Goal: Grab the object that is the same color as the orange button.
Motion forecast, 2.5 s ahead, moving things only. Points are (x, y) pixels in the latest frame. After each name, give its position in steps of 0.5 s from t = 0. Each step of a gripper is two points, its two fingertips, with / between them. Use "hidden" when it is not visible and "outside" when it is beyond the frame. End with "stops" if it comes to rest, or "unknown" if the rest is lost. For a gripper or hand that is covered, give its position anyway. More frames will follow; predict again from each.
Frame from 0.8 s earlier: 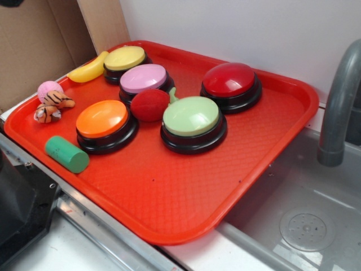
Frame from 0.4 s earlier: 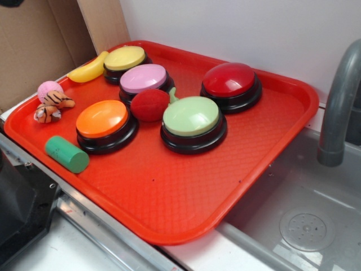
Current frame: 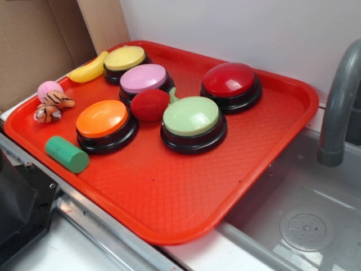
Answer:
robot's right gripper: outside outside/(43, 20) (12, 73)/(56, 63) (32, 100)/(71, 87) (39, 109)/(73, 97) (43, 109)/(66, 102)

